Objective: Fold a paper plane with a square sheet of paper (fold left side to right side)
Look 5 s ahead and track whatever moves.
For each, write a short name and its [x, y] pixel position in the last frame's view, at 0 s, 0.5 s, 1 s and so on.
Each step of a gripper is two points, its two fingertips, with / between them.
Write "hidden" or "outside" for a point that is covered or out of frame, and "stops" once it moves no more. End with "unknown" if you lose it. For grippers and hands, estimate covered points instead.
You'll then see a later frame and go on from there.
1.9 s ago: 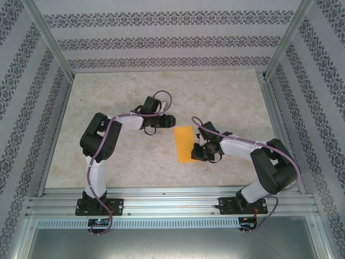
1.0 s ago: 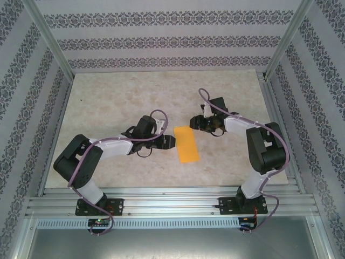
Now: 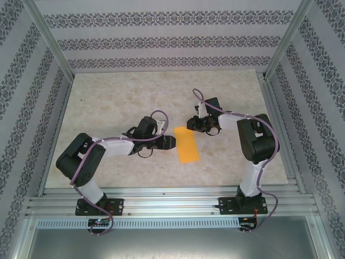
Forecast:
robot's left gripper: [168, 143]/[176, 143] [168, 143]/[176, 143] [169, 144]/[176, 144] [169, 144]/[176, 144] [169, 144]/[177, 144] [169, 144]/[177, 144] [169, 144]/[177, 144] [169, 144]/[177, 144] [174, 144]/[182, 148] [183, 153]/[191, 163] [185, 157]/[192, 166]
robot's right gripper: [186, 127]/[190, 128] [187, 129]/[191, 130] [187, 133]/[191, 134] [187, 132]/[191, 133] [186, 132]/[190, 132] [187, 136]/[191, 136] [187, 134]/[191, 135] [188, 139]/[192, 140] [188, 144]/[191, 146] stops

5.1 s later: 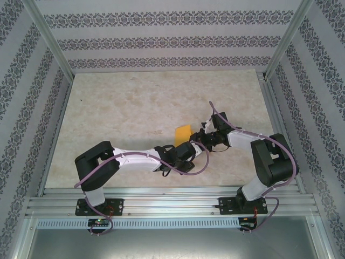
robot's left gripper: [185, 158]/[190, 165] [187, 160]/[187, 160] [180, 156]/[181, 157] [178, 152]/[178, 153] [175, 151]/[176, 151] [176, 149]/[176, 149] stops
robot's right gripper: [187, 144]/[189, 146] [188, 144]/[190, 146] [195, 136]/[199, 139] [192, 160]/[192, 160] [188, 163]/[189, 163] [187, 162]/[188, 162] [187, 162]/[188, 162] [187, 162]/[188, 162] [186, 161]/[188, 162] [182, 148]/[184, 149] [179, 146]/[180, 146]

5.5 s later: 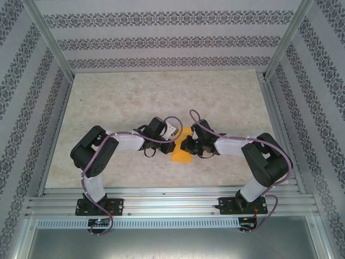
robot's left gripper: [174, 148]/[174, 148] [174, 147]/[175, 148] [173, 142]/[175, 144] [176, 156]/[178, 157] [175, 159]/[177, 159] [175, 159]/[176, 159] [175, 159]/[176, 159] [175, 159]/[176, 159] [175, 159]/[176, 159] [171, 161]/[173, 161] [163, 162]/[167, 163]
robot's right gripper: [181, 148]/[182, 149] [182, 150]/[183, 151] [182, 150]/[183, 151] [182, 150]/[183, 151] [182, 149]/[183, 150] [177, 151]/[178, 151] [179, 152]/[180, 152] [192, 143]/[193, 144] [183, 146]/[184, 147] [184, 150]/[185, 150] [183, 147]/[186, 147]

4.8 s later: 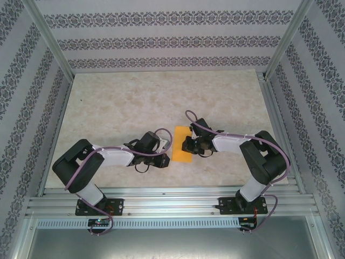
orange paper sheet: [183, 144] [183, 144] [183, 143] [183, 143] [184, 131] [185, 117] [174, 99] [176, 104] [177, 116] [172, 127] [176, 133]
robot's left gripper: [168, 163]/[169, 164] [167, 149]/[175, 150] [176, 147]/[178, 147] [176, 146]/[177, 146] [171, 145]/[176, 144] [162, 124]/[169, 122] [168, 117]/[171, 116] [172, 119]/[172, 119] [167, 134]/[167, 134] [166, 138]/[168, 139] [175, 133]/[186, 137]
robot's right gripper: [183, 149]/[185, 150] [189, 136]/[194, 138] [190, 143]/[195, 145] [184, 143]/[189, 146] [182, 142]/[182, 142] [186, 117]/[186, 117] [176, 103]/[176, 103] [181, 103]/[182, 103] [221, 116]/[230, 118] [230, 131]/[238, 134] [220, 132]/[226, 135]

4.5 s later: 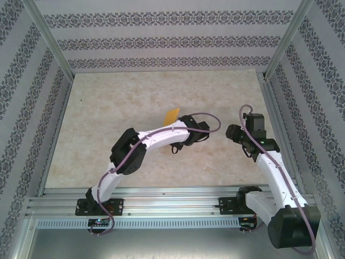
orange paper sheet: [172, 126] [176, 132] [176, 133] [176, 133] [176, 134] [175, 134] [174, 134] stops
robot's left gripper: [164, 137]/[166, 138] [177, 135]/[187, 140] [160, 127]/[171, 125] [168, 128]/[178, 125] [173, 128]/[177, 127] [170, 129]/[170, 129] [169, 131]/[169, 130] [169, 131]/[169, 130] [160, 127]/[168, 125] [168, 116]/[174, 115] [171, 125]/[176, 125]
robot's right gripper: [230, 130]/[238, 133] [223, 133]/[229, 136] [187, 128]/[192, 131] [182, 124]/[187, 126] [183, 123]/[188, 125] [180, 134]/[188, 132] [165, 157]/[174, 148] [165, 150]/[167, 148] [168, 145]/[168, 145] [168, 148]/[168, 148] [171, 146]/[171, 146]

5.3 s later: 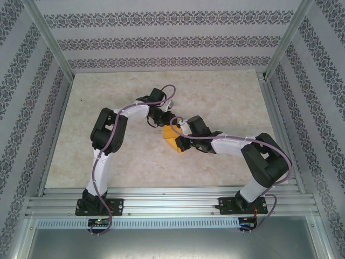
robot's left gripper: [172, 125]/[176, 125] [173, 125]/[177, 125] [173, 125]/[177, 125] [173, 125]/[177, 125] [173, 125]/[176, 125] [173, 125]/[177, 125] [173, 125]/[177, 125] [172, 125]/[177, 124] [171, 120]/[175, 119] [175, 135]/[179, 134] [171, 140]/[175, 139]

